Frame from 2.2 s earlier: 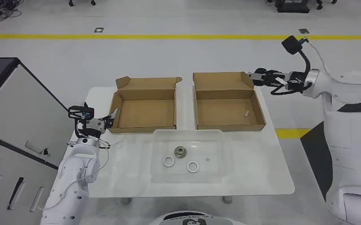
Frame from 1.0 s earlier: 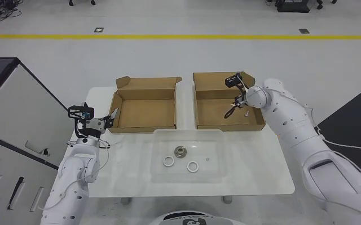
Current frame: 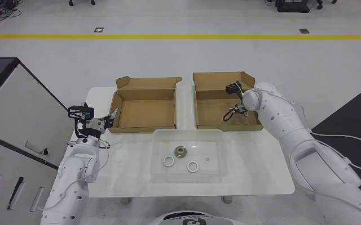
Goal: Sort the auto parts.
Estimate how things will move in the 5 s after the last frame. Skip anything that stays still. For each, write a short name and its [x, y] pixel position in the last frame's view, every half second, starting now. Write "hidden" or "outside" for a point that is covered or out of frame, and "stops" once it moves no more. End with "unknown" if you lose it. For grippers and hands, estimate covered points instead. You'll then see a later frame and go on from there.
robot's right gripper: [238, 110] [235, 101] [235, 96] [225, 113] [222, 121] [211, 132] [209, 144] [208, 152] [207, 154] stops

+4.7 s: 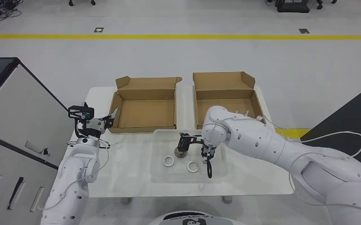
short silver bolt: hidden hidden hidden hidden hidden [206, 139] [202, 140] [202, 132] [213, 110] [235, 97] [248, 92]
robot's right gripper: [206, 155] [207, 155] [208, 156] [208, 156] [204, 146] [210, 134] [208, 135] [204, 132] [215, 107] [241, 97] [246, 96]

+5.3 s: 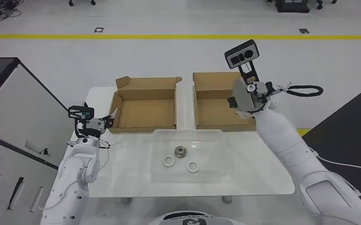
short silver bolt: [251, 88] [257, 79] [253, 83] [279, 76] [251, 88] [260, 88] [270, 84] [264, 80] [247, 73] [232, 77] [225, 89]
robot's right gripper: [249, 92] [258, 81] [243, 91] [279, 79] [243, 95] [258, 91] [265, 89] [262, 87] [250, 78] [235, 75] [226, 87]

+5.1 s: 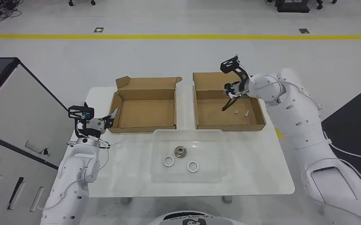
short silver bolt: [224, 91] [223, 103] [224, 110] [225, 112] stops
robot's left gripper: [100, 109] [100, 109] [100, 109] [100, 109] [100, 109] [100, 109] [100, 109] [100, 109] [102, 108] [138, 104] [169, 110]
robot's right gripper: [227, 91] [226, 104] [227, 110] [227, 111] [225, 103] [222, 89] [233, 97] [255, 101] stops

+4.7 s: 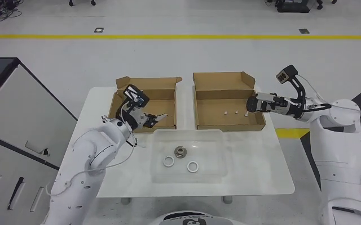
robot's left gripper: [152, 105] [178, 115] [186, 129] [193, 141] [195, 151] [194, 154] [194, 155] [192, 154] [192, 160] stops

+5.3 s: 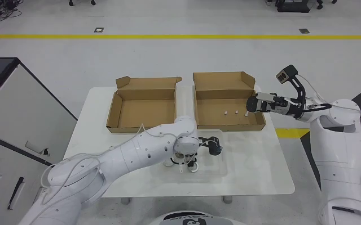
silver metal ring: [193, 166] [193, 166] [193, 166] [194, 163] [195, 156] [199, 146] [205, 135] [199, 121] [186, 120] [157, 116] [126, 96]
robot's left gripper: [191, 160] [192, 161] [192, 162] [193, 159] [195, 152] [194, 150] [204, 131] [197, 115] [191, 111] [167, 111] [129, 84]

